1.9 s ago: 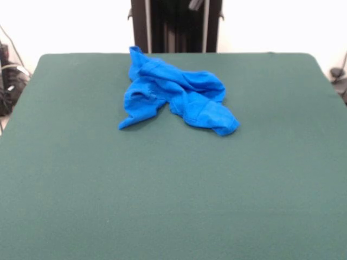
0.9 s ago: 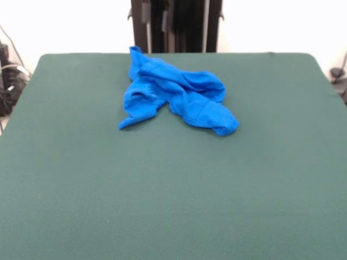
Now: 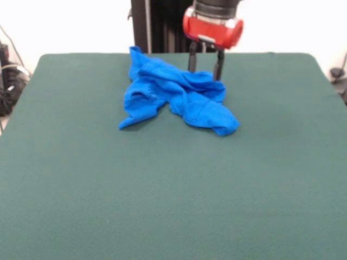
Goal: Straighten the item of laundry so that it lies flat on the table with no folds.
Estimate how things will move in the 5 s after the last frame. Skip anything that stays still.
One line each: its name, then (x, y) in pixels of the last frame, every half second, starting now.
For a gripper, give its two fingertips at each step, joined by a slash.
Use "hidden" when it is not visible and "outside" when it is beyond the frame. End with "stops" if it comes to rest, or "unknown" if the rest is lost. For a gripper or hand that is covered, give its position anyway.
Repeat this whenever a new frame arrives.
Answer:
red two-finger gripper: (191, 72)/(216, 81) (191, 90)/(214, 99) (192, 105)/(217, 114) (189, 126)/(212, 135) (189, 132)/(213, 141) (197, 127)/(220, 136) (208, 115)/(233, 124) (200, 112)/(226, 121) (189, 118)/(213, 127) (187, 119)/(211, 128) (185, 112)/(208, 121)

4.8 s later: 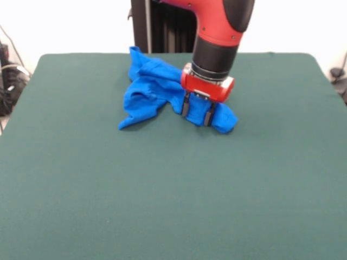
blue T-shirt: (175, 93) (177, 87) (179, 81) (179, 79) (178, 79) (176, 81) stops
red two-finger gripper: (184, 116)/(207, 126) (189, 102)/(211, 111) (196, 88)/(217, 97) (197, 84)/(217, 94) (194, 87)/(213, 97) (172, 83)/(190, 94) (154, 62)/(174, 75) (151, 61)/(171, 75) (154, 67)/(173, 81) (158, 71)/(177, 86) (159, 77)/(175, 92)

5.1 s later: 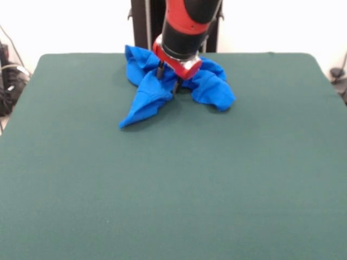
blue T-shirt: (175, 81) (173, 81) (173, 81) (175, 82) (181, 76) (208, 60) (215, 48) (214, 45) (211, 53) (190, 70) (169, 89)
red two-finger gripper: (159, 79)/(175, 93) (155, 83)/(171, 98) (156, 83)/(171, 98) (163, 87)/(170, 93) (175, 73)/(180, 76) (209, 36)/(214, 39) (219, 10)/(225, 12) (217, 5)/(223, 8) (210, 13)/(216, 16) (170, 46)/(176, 49) (132, 73)/(138, 77)

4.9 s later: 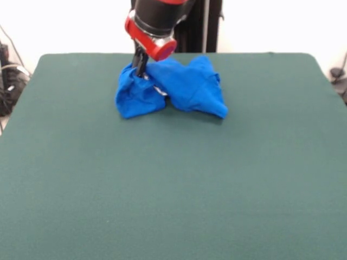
blue T-shirt: (171, 88) (164, 89) (129, 60) (112, 41) (97, 60) (79, 86) (75, 76) (50, 52) (24, 31) (8, 32) (4, 61)
red two-finger gripper: (133, 73)/(139, 76) (125, 76)/(131, 81) (109, 30)/(114, 34) (98, 2)/(103, 5) (73, 22)/(79, 25) (54, 49)/(60, 54) (51, 36)/(57, 41) outside outside outside outside

